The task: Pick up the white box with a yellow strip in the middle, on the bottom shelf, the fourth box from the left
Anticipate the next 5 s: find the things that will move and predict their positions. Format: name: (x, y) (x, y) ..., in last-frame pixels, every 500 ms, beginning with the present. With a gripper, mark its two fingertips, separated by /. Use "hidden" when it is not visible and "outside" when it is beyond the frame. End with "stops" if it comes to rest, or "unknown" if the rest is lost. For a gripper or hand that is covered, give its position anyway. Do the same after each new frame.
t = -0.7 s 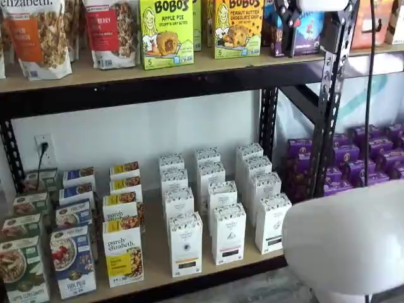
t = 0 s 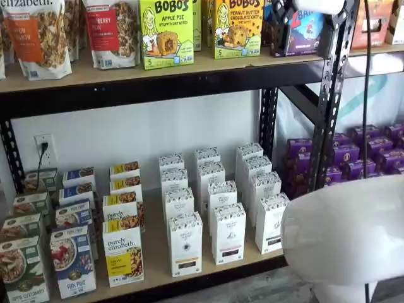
gripper: (283, 50)/(322, 54) (277, 62)/(315, 61) (270, 78)/(306, 75) (259, 98)/(294, 94) (245, 116)/(279, 112) (230, 130)/(262, 128) (211, 152)/(241, 148) (205, 166)/(234, 162) (201, 172)/(229, 169) (201, 180)/(228, 176) (198, 189)/(225, 185)

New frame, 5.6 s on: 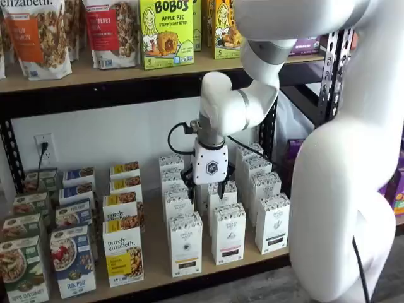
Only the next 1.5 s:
gripper: (194, 198)/(219, 193) (194, 202)/(218, 197) (189, 208)/(213, 204) (185, 213)/(209, 209)

